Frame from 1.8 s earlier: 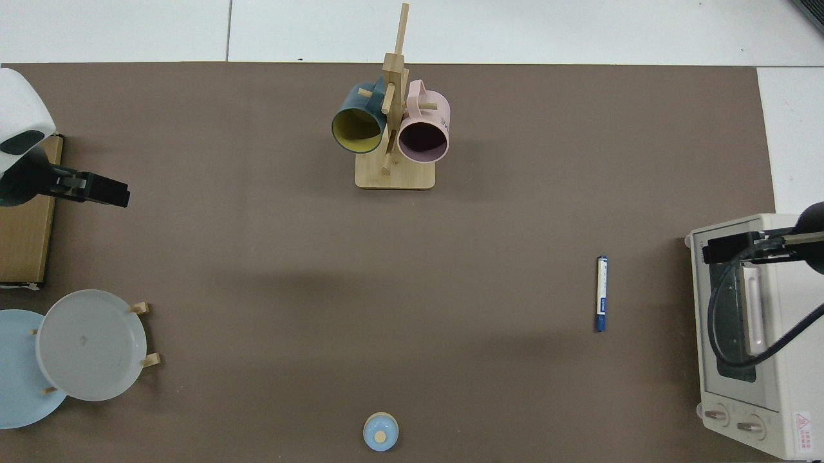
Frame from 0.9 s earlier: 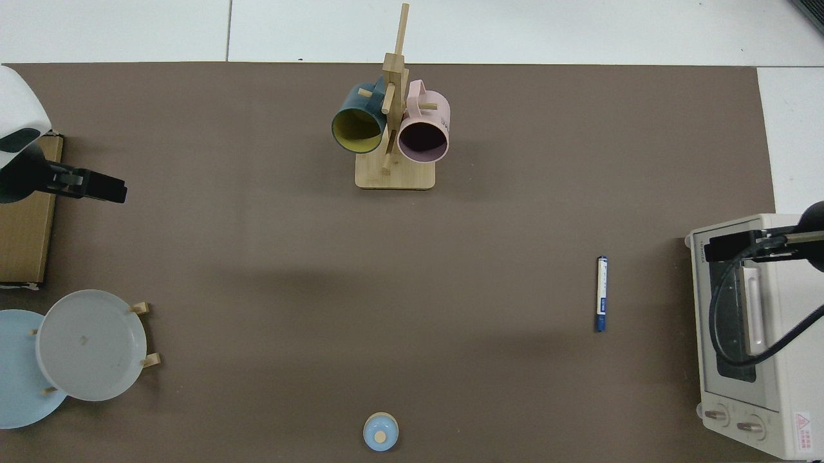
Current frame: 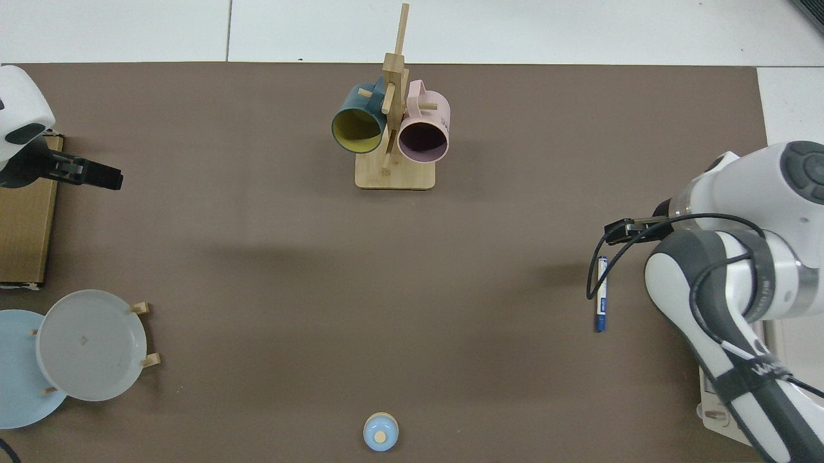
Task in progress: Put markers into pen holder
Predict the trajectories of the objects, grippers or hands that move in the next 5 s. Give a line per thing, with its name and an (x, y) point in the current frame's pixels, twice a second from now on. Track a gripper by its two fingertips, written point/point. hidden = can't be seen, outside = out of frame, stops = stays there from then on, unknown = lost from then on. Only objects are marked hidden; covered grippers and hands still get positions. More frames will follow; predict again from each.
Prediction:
white marker with blue cap: (601, 293) (601, 293) (601, 293) (605, 295) (547, 265) (481, 225) (397, 216) (346, 227) (336, 231) stops
robot's left gripper: (118, 183)/(57, 171) (137, 194)/(81, 183) (138, 205)/(90, 178) (135, 212)/(99, 170) (132, 211)/(110, 160) (160, 226)/(154, 170) (227, 249)/(211, 189) (286, 262)/(256, 207) (299, 270)/(265, 216) (313, 270)/(284, 221) (316, 258)/(308, 245)
robot's right gripper: (660, 239)/(610, 241) (636, 269)/(591, 269) (629, 274)/(586, 270) (611, 273)/(599, 272) (587, 250)/(579, 247) (494, 207)/(488, 199) (421, 214)/(417, 204) (366, 229)/(362, 218) (367, 231)/(364, 220) stops

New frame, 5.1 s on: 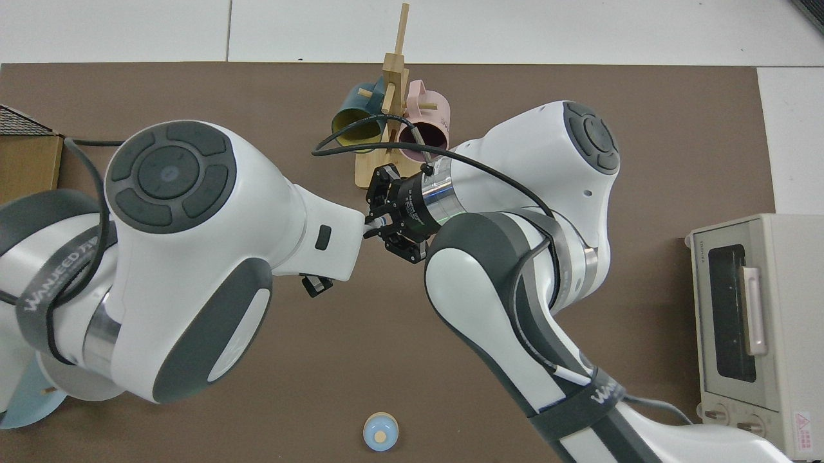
white marker with blue cap: (337, 234) (314, 237) (194, 232) (55, 235) hidden hidden hidden hidden hidden hidden hidden
robot's left gripper: (316, 258)/(310, 247) (298, 258)/(292, 248) (163, 254)/(156, 245) outside outside outside outside outside outside (84, 238)/(33, 214) (139, 217)/(78, 204)
robot's right gripper: (367, 235)/(363, 225) (391, 252)/(375, 225) (537, 246)/(483, 212) (668, 203)/(604, 201) (742, 209)/(671, 211) (753, 218)/(682, 218) stops

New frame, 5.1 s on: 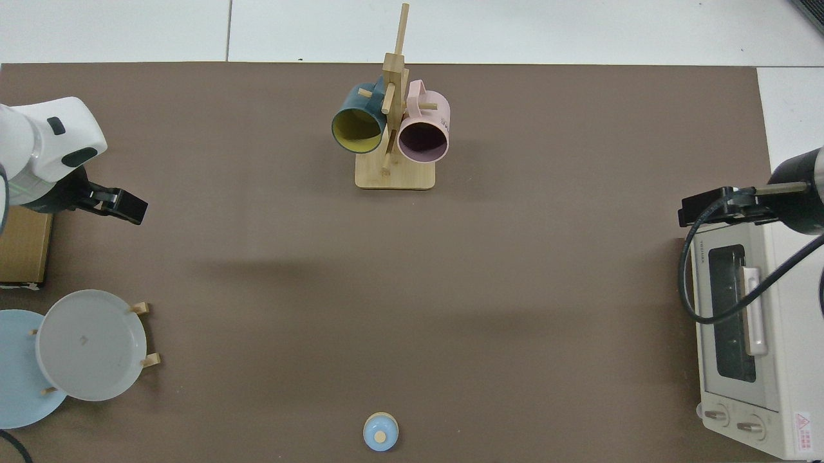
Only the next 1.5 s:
robot's left gripper: (138, 219)/(77, 206) (133, 240)/(65, 229) (117, 227)/(52, 223) (116, 217)/(50, 213)

